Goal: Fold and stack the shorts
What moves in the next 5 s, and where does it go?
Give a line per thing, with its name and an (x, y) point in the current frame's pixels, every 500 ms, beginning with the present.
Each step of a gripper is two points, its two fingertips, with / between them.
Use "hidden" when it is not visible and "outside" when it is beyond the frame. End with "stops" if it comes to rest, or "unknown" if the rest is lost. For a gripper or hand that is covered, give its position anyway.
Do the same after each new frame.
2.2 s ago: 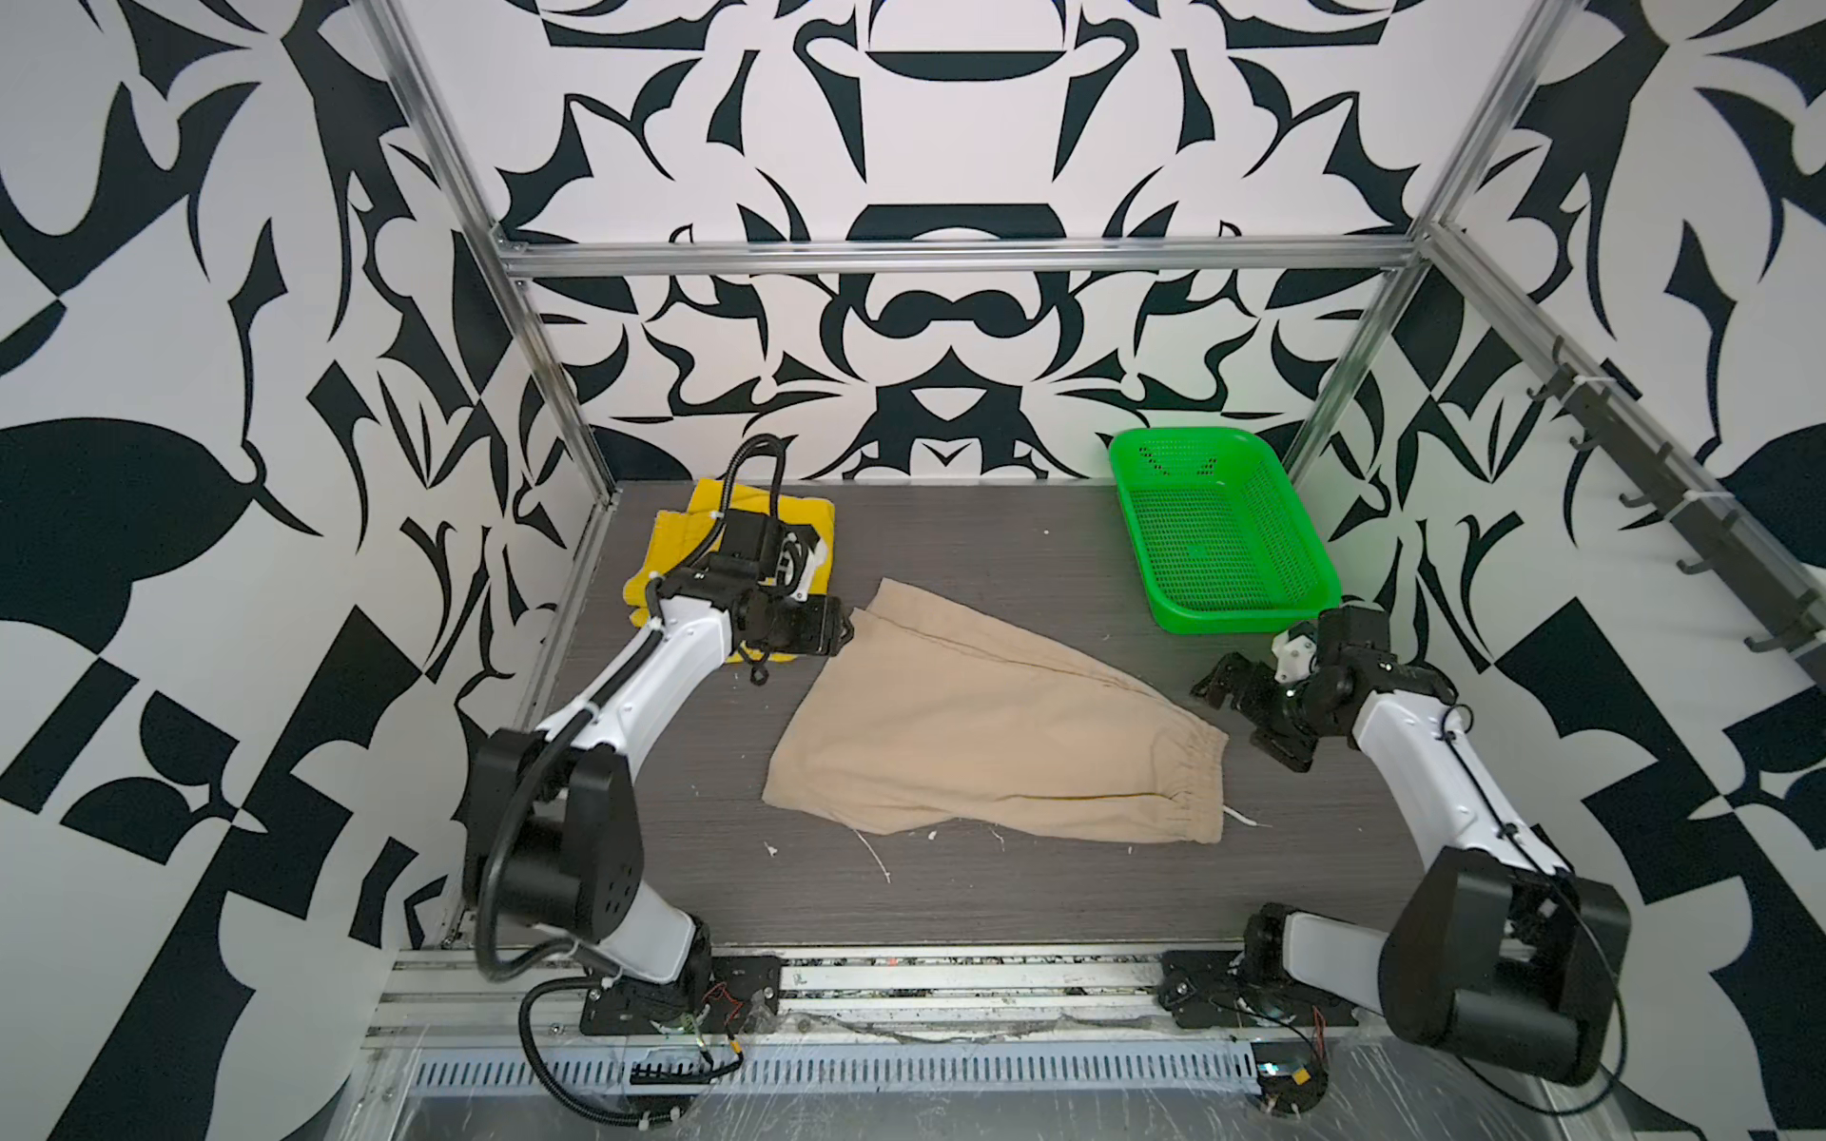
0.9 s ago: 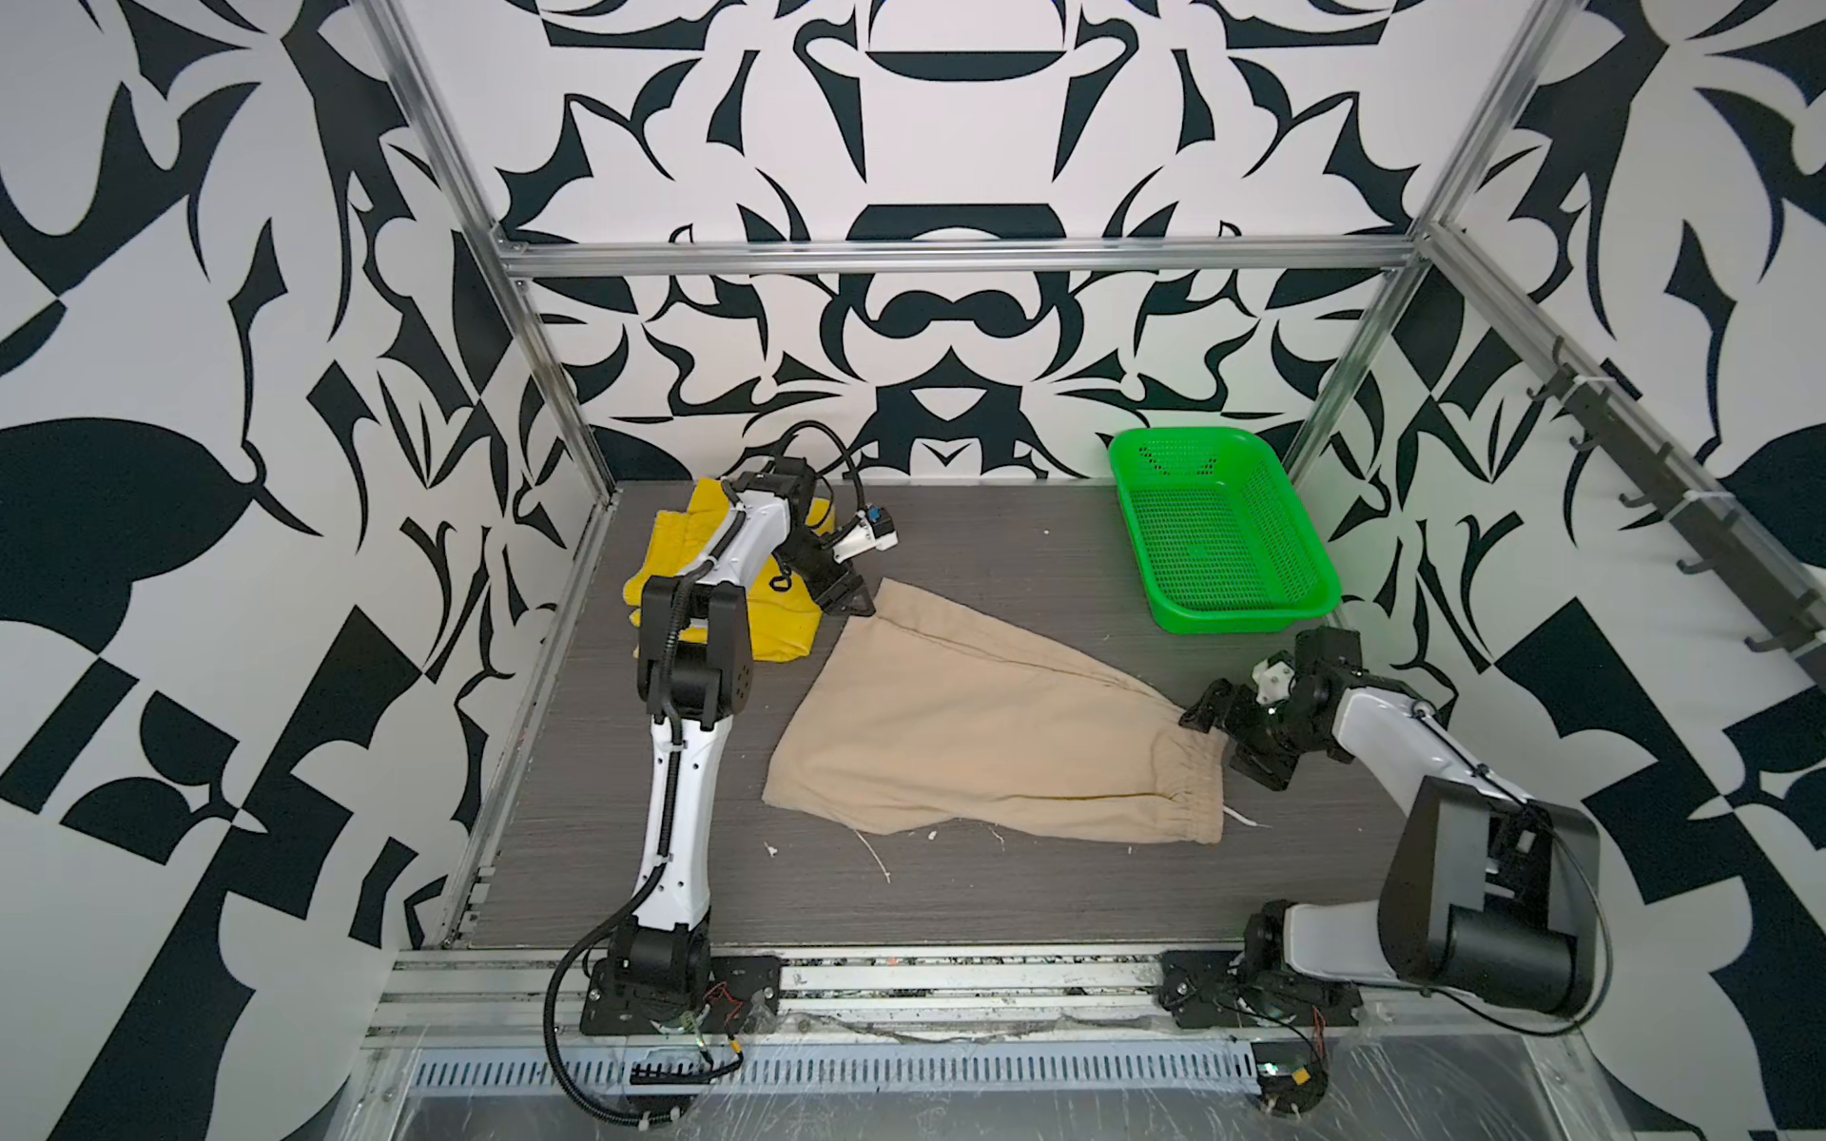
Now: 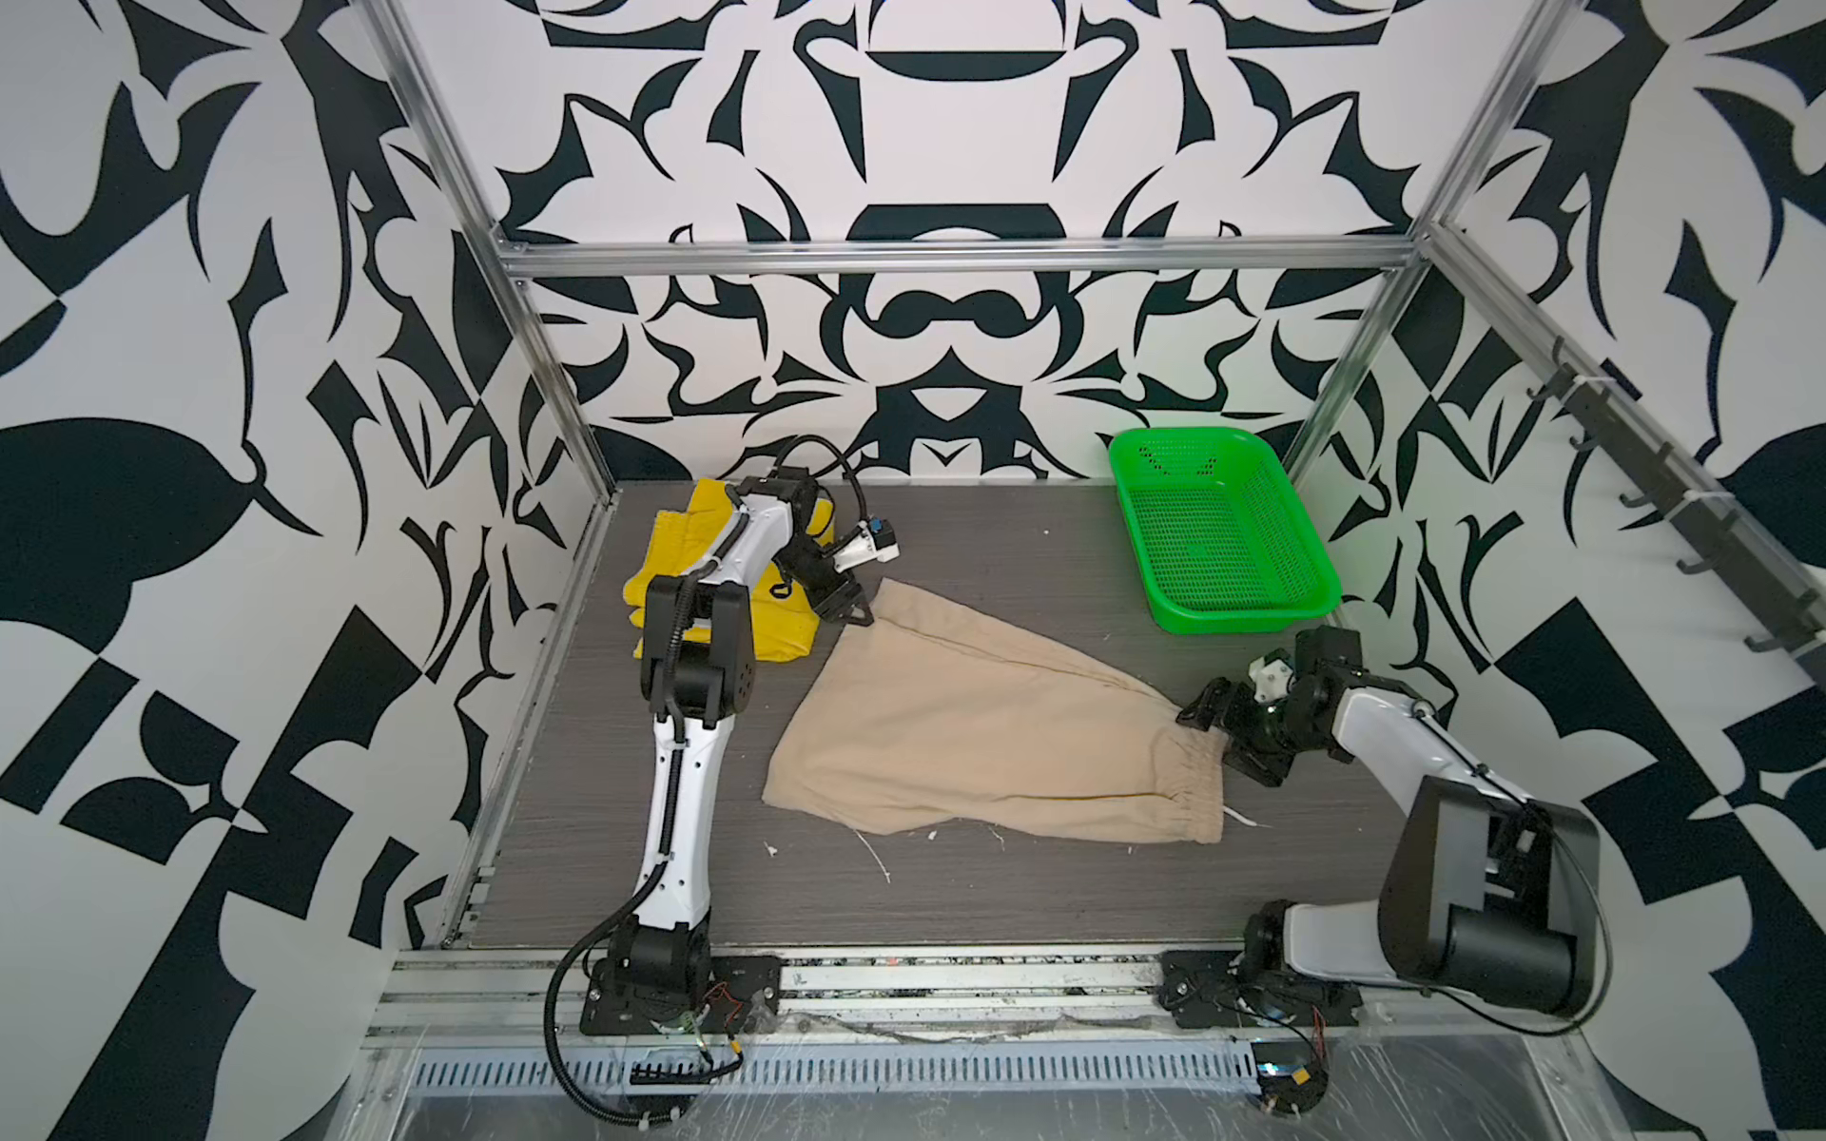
beige shorts: (976, 730) (976, 728) (982, 709) (990, 683) (1006, 687) (1010, 687) (1009, 694) (1007, 709) (999, 740) (999, 744) (990, 753)
robot's left gripper: (861, 602)/(870, 622) (867, 614)/(867, 615) (894, 541)/(895, 542) (906, 504)/(907, 505) (923, 525)/(930, 532) (890, 512)/(926, 539) (878, 628)/(923, 638) (859, 702)/(909, 702) (849, 740)/(907, 737) (895, 708)/(950, 709) (869, 737)/(922, 726)
robot's right gripper: (1178, 718)/(1222, 757) (1186, 724)/(1213, 749) (1202, 735)/(1205, 738) (1207, 728)/(1209, 731) (1204, 731)/(1214, 741) (1220, 681)/(1257, 713) (1099, 694)/(1137, 713) (1122, 725)/(1159, 748) (1146, 678)/(1182, 703) (1179, 708)/(1212, 740) (1152, 707)/(1184, 735)

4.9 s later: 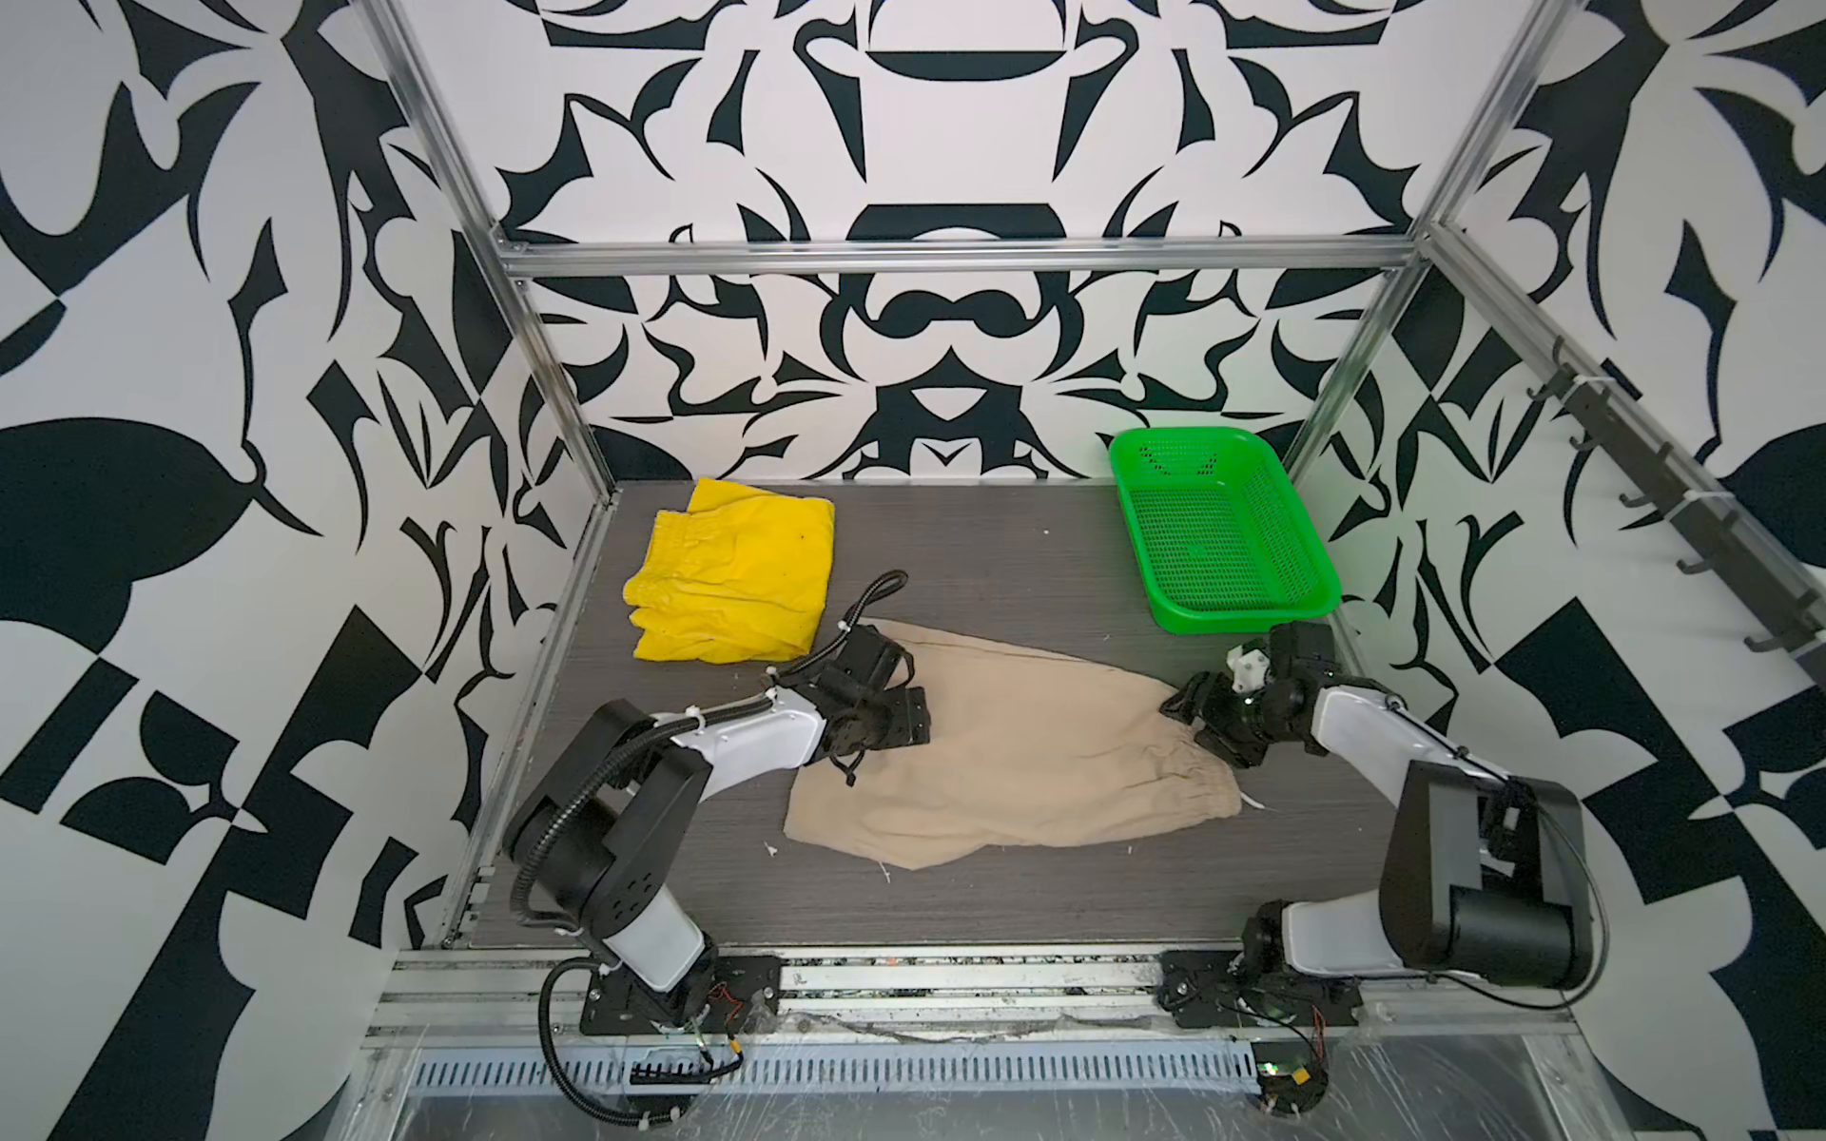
beige shorts: (993, 750) (970, 770) (970, 770) (970, 770) (968, 772) (957, 768) (951, 764) (953, 764) (994, 747) (1032, 736) (1044, 727)
robot's left gripper: (872, 733)/(926, 724) (828, 757)/(886, 744) (1042, 689)/(1087, 735) (1156, 760)/(1175, 822) (1159, 781)/(1168, 826) (1137, 781)/(1142, 793) (1144, 760)/(1149, 770) (1138, 739)/(1155, 776) (1049, 692)/(1079, 721) (1053, 715)/(1080, 741) (1016, 682)/(1055, 703)
robot's right gripper: (1160, 709)/(1192, 738) (1154, 675)/(1188, 701) (1251, 669)/(1272, 709) (1254, 677)/(1269, 719) (1250, 679)/(1264, 721) (1219, 683)/(1240, 747) (1157, 703)/(1169, 769) (1144, 713)/(1148, 730) (1169, 653)/(1172, 659) (1171, 627)/(1175, 631) (1166, 596)/(1171, 600)

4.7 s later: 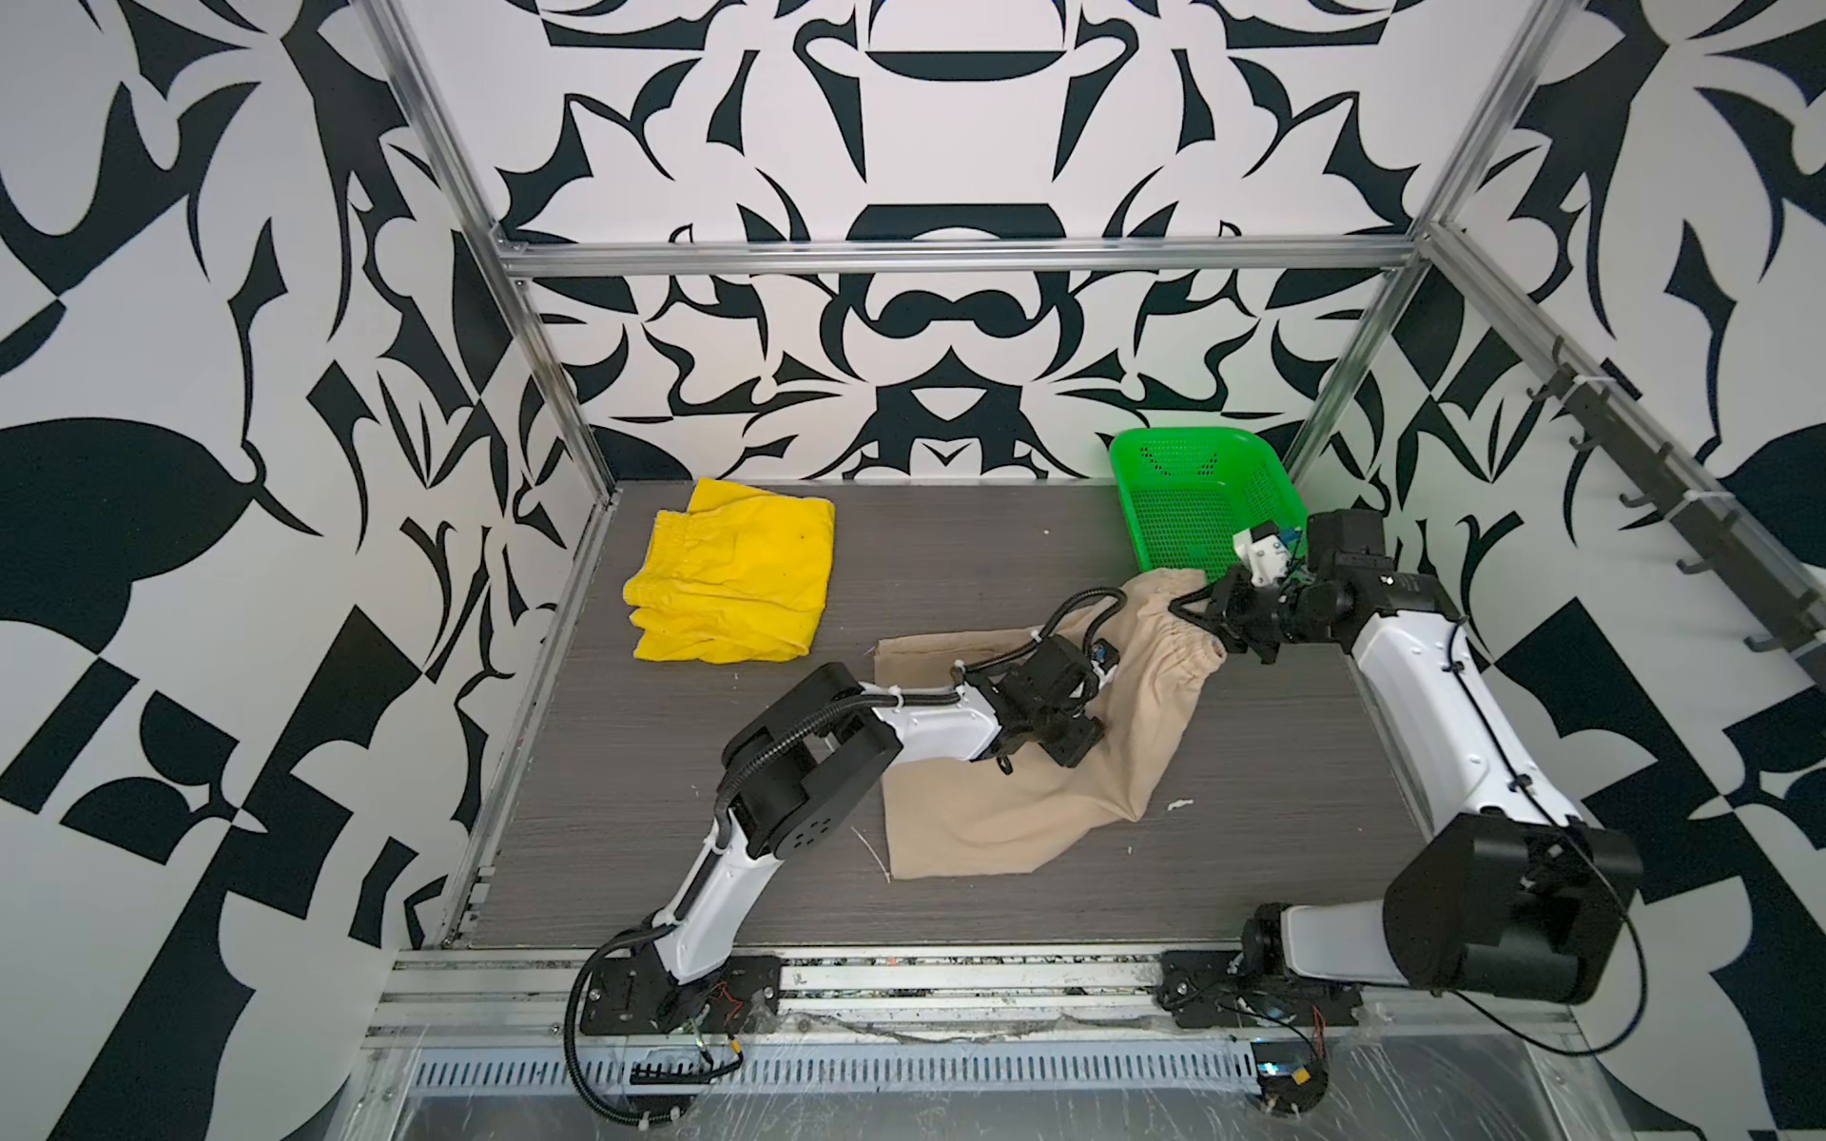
beige shorts: (1044, 733) (1044, 725) (1039, 725) (1030, 727) (1014, 732) (1001, 746) stops
robot's left gripper: (1070, 709)/(1101, 737) (951, 664)/(992, 669) (870, 748)/(902, 730) (884, 760)/(905, 745) (899, 750)/(909, 743) (903, 747)/(912, 741) (902, 747)/(913, 739) (854, 754)/(878, 734) (824, 751)/(853, 724) (869, 751)/(900, 722) (909, 718)/(917, 711)
robot's right gripper: (1172, 613)/(1176, 617) (1164, 596)/(1170, 599) (1151, 593)/(1158, 595) (1119, 597)/(1126, 598) (1061, 615)/(1067, 614) (982, 645)/(988, 643) (937, 684)/(944, 682) (914, 713)/(934, 707) (886, 699)/(934, 687) (1052, 671)/(1099, 685) (1061, 703)/(1102, 719)

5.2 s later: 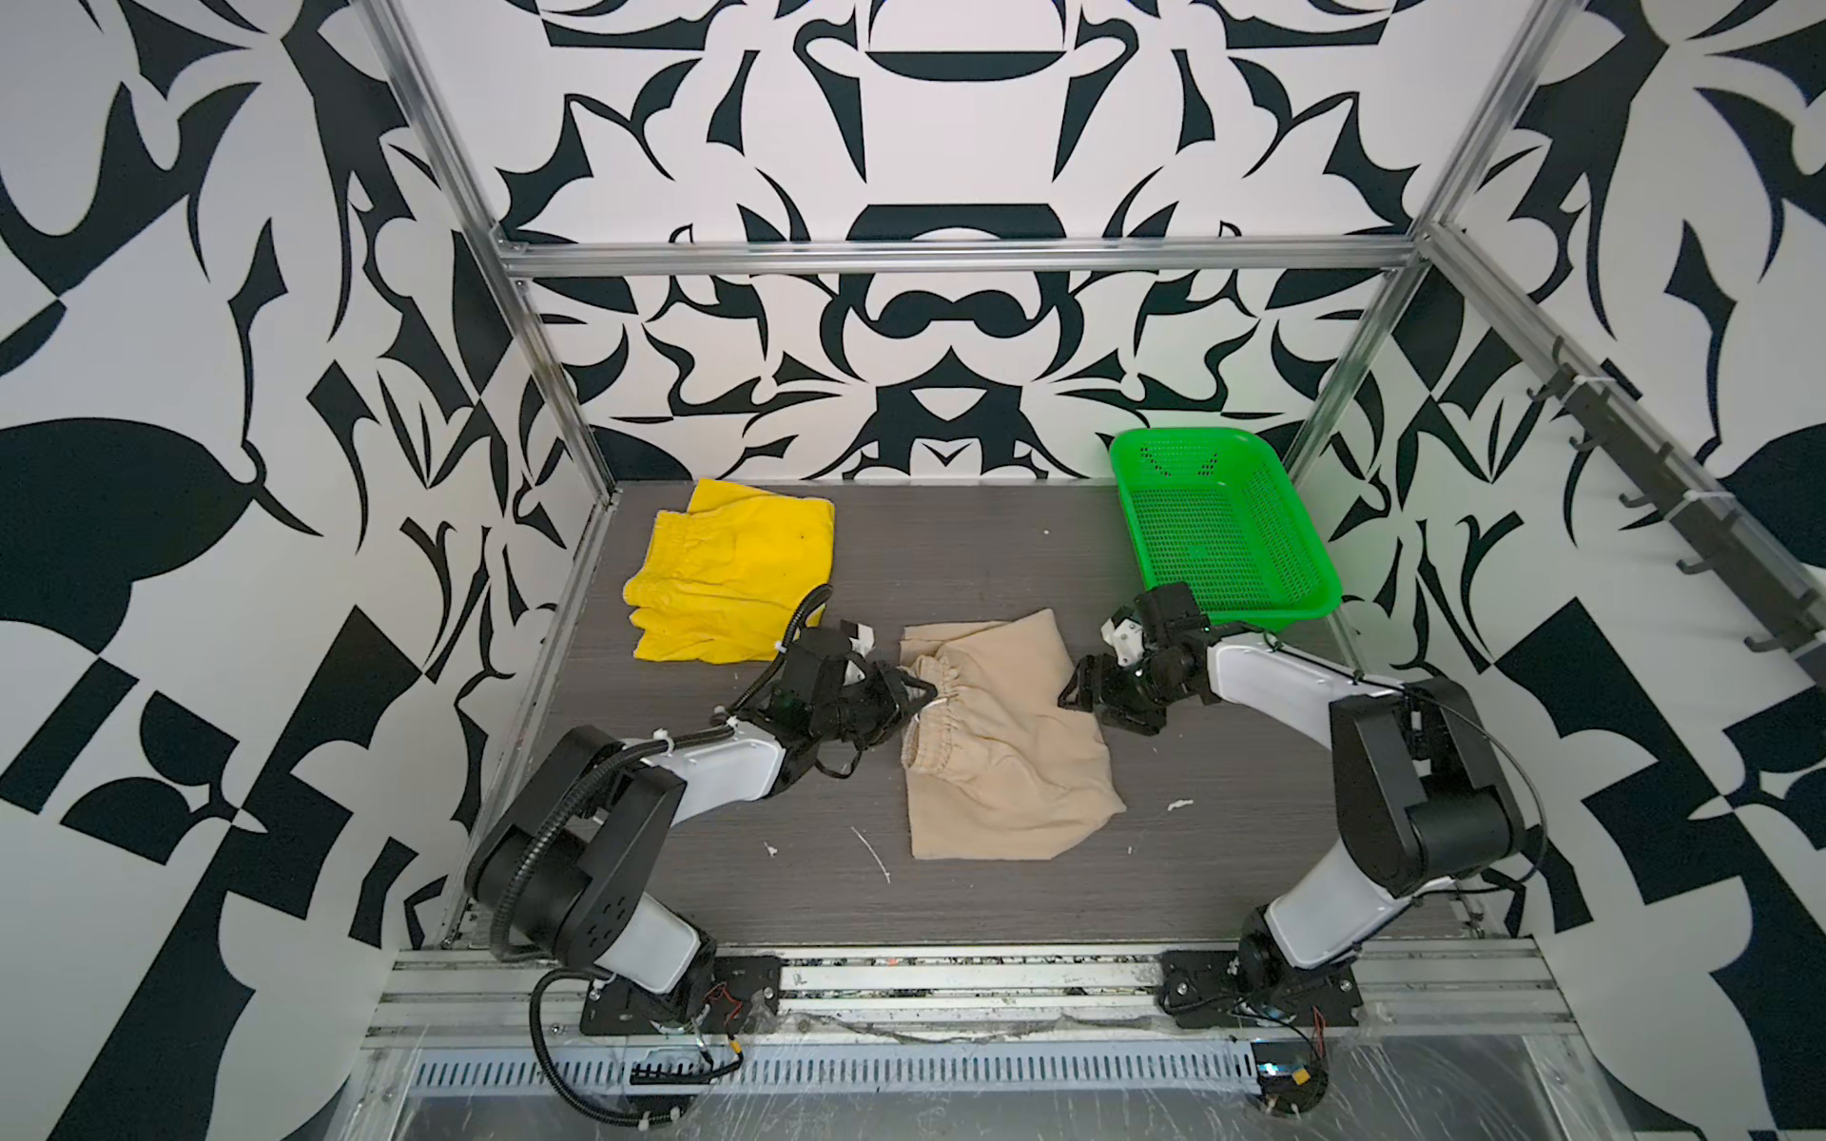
beige shorts: (1007, 742) (1009, 744) (1014, 743) (1014, 742) (1007, 742) (1004, 740) (991, 729) (958, 702) (858, 612) (793, 567) (752, 550)
robot's left gripper: (929, 700)/(936, 692) (908, 746)/(917, 737) (913, 739)/(925, 731) (913, 730)/(939, 715) (884, 764)/(922, 730) (920, 748)/(949, 718) (938, 741)/(942, 737) (898, 682)/(904, 679) (802, 586)/(808, 584) (740, 527)/(746, 525) (698, 509)/(704, 507)
robot's right gripper: (1061, 701)/(1102, 719) (1085, 688)/(1123, 709) (1065, 713)/(1097, 734) (1053, 730)/(1063, 736) (1054, 734)/(1060, 737) (1044, 736)/(1048, 739) (1045, 735)/(1047, 735) (1010, 699)/(1012, 700) (912, 614)/(914, 615) (845, 565)/(846, 566) (796, 552)/(797, 553)

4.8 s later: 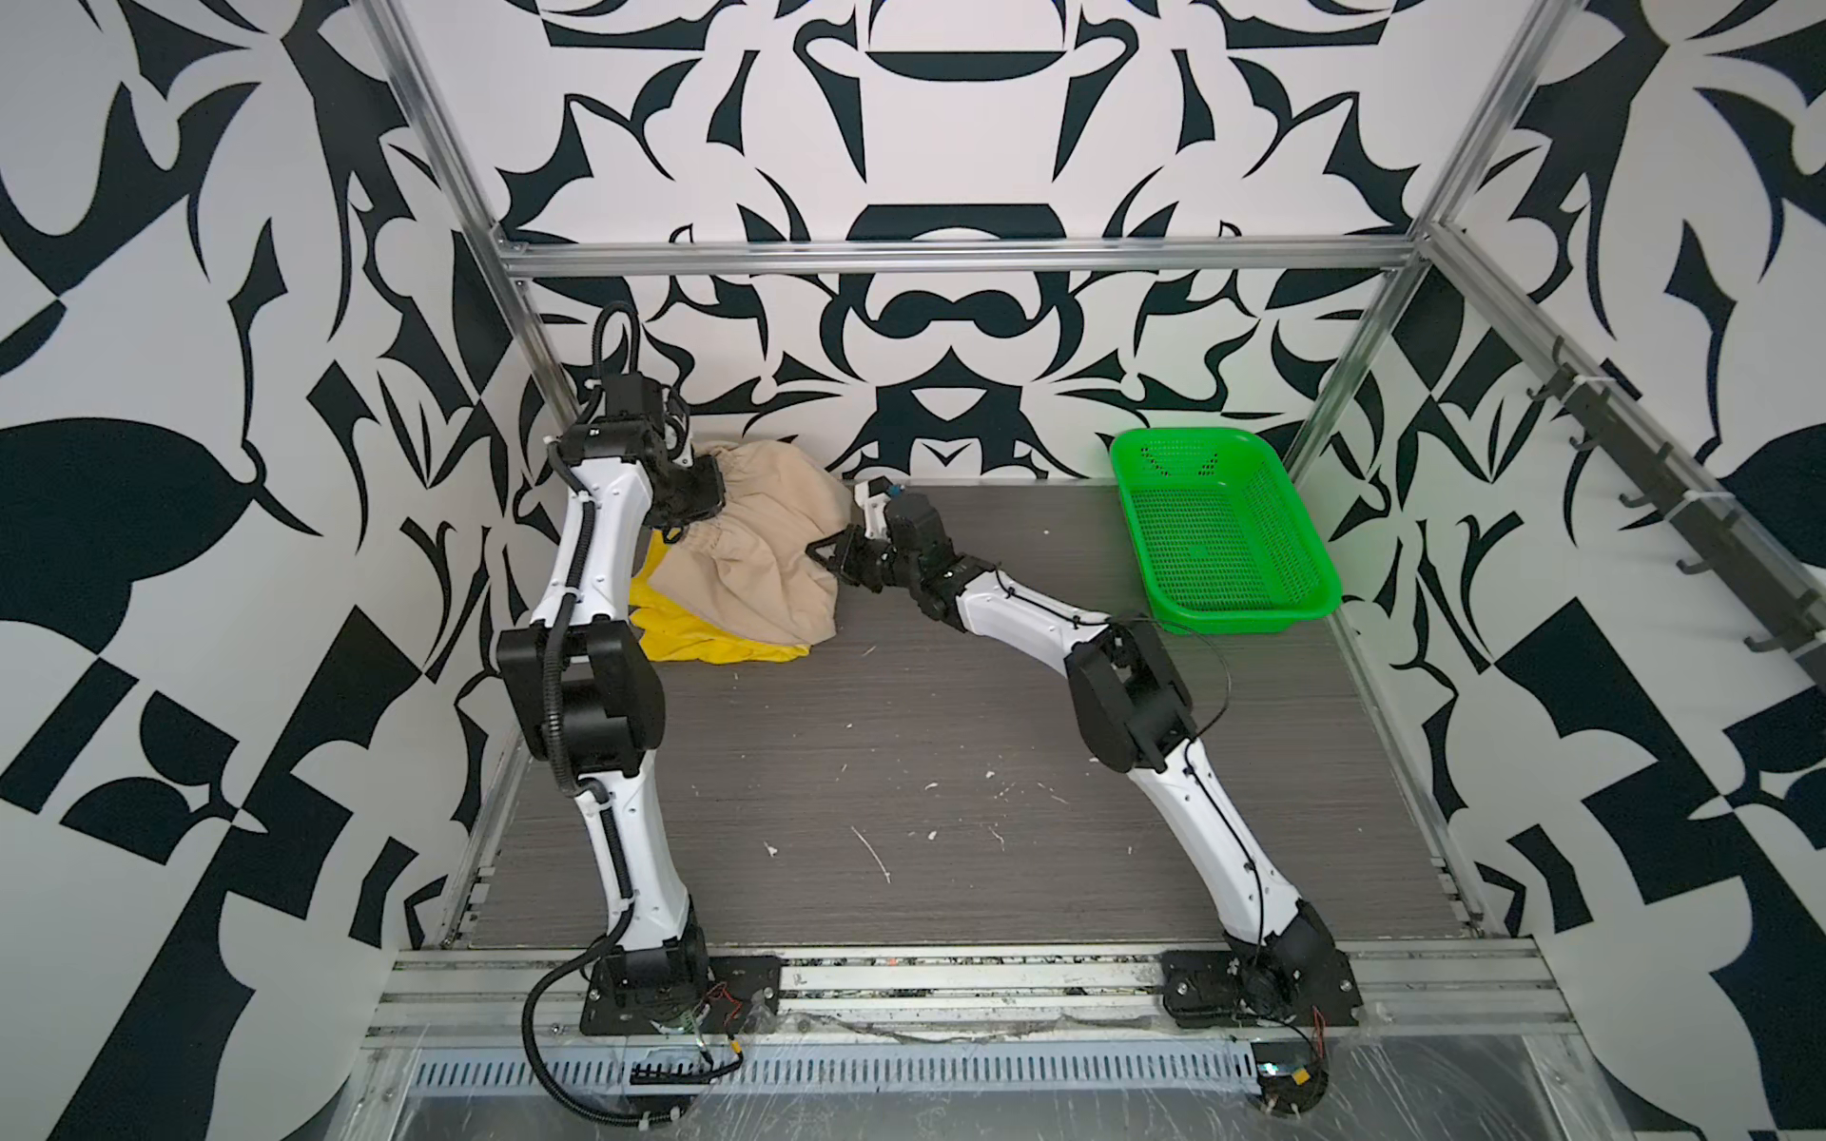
robot's left gripper: (708, 508)/(714, 506) (698, 544)/(704, 542) (663, 561)/(701, 545) (657, 459)/(696, 444) (722, 573)/(753, 556) (684, 555)/(724, 535) (702, 560)/(739, 540) (691, 538)/(737, 515) (651, 607)/(725, 584) (647, 679)/(718, 658) (634, 668)/(703, 645)
robot's right gripper: (808, 549)/(809, 549) (793, 564)/(794, 565) (800, 572)/(806, 575) (803, 573)/(808, 576) (805, 575)/(810, 578) (804, 580)/(812, 584) (822, 522)/(861, 536) (894, 517)/(954, 522) (1128, 566)/(1203, 563) (1166, 668)/(1238, 669) (1146, 667)/(1214, 663)

